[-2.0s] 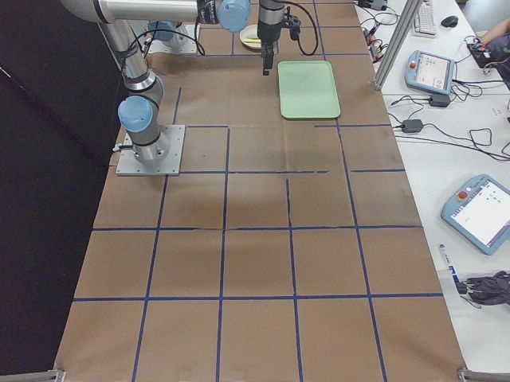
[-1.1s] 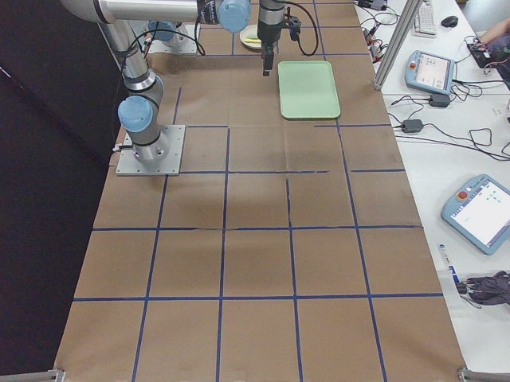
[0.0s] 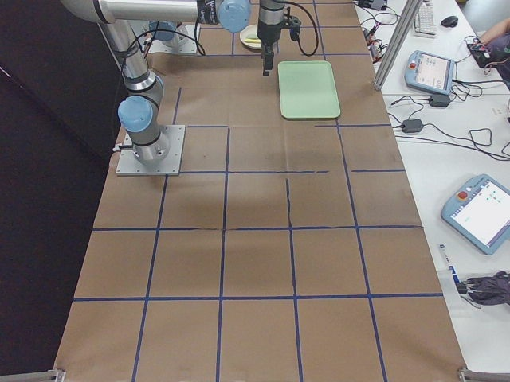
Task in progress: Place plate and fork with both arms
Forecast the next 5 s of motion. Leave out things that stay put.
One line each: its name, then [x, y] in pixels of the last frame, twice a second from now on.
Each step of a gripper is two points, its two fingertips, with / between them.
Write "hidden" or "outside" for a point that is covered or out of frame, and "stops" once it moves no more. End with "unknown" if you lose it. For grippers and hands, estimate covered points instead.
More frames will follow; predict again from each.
robot's left gripper: outside outside outside outside [261, 6]/[260, 12] [265, 15]/[264, 19] [263, 21]/[262, 25] [261, 24]/[261, 27] stops

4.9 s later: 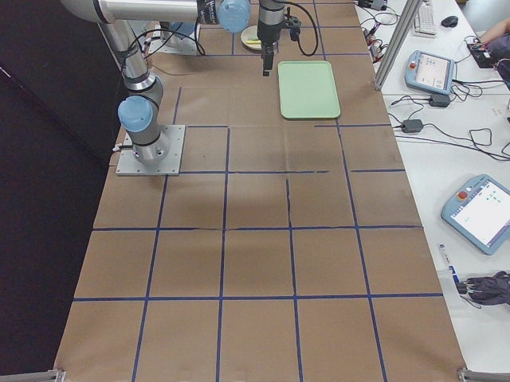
cream round plate: [260, 37] [262, 37] [266, 36] [279, 43] [297, 59] [306, 70] [308, 75] [309, 80] stops
yellow plastic fork: [260, 41] [262, 41] [267, 41] [279, 49] [296, 65] [305, 75] [307, 81] [308, 86] stops
pale green spoon: [261, 37] [264, 37] hidden hidden [307, 68] [308, 71] [309, 76] [311, 81] stops
robot's left gripper: [261, 28]/[261, 28] [262, 27]/[262, 27] [267, 25]/[267, 25] [282, 30]/[282, 30] [300, 47]/[300, 48] [310, 63]/[310, 63] [310, 67]/[310, 67] stops

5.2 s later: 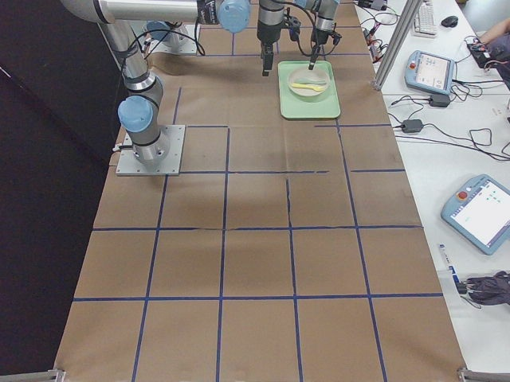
robot's left gripper: [310, 69]/[310, 69] [311, 69]/[310, 70] [312, 48]/[310, 53] [294, 5]/[292, 12] outside outside outside outside outside stops
robot's right gripper: [264, 59]/[265, 75] [264, 59]/[265, 75] [264, 59]/[265, 75] [264, 59]/[265, 75] [264, 59]/[265, 75] [264, 59]/[265, 75] [267, 57]/[269, 73] [289, 52]/[290, 68] [310, 46]/[311, 61] [308, 53]/[309, 66] [308, 69]/[309, 82]

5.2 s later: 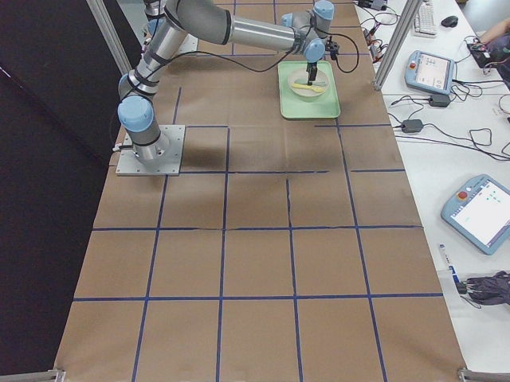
robot's right gripper: [308, 72]/[309, 85] [308, 77]/[308, 88] [306, 81]/[306, 89] [305, 83]/[305, 89] [305, 84]/[305, 91] [304, 84]/[304, 91] [304, 86]/[304, 92] [304, 88]/[304, 90] [306, 85]/[306, 88] [309, 77]/[309, 79] [310, 79]/[310, 82]

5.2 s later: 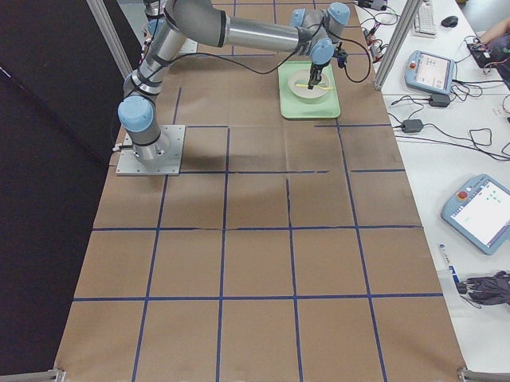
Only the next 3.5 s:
yellow plastic fork: [314, 87] [314, 97] [315, 106] [315, 111] stops
robot's right gripper: [309, 85]/[310, 87] [310, 102]/[310, 105] [310, 108]/[310, 111] [311, 101]/[311, 108] [304, 86]/[307, 100] [281, 75]/[283, 90] [264, 59]/[266, 75] [265, 59]/[267, 75]

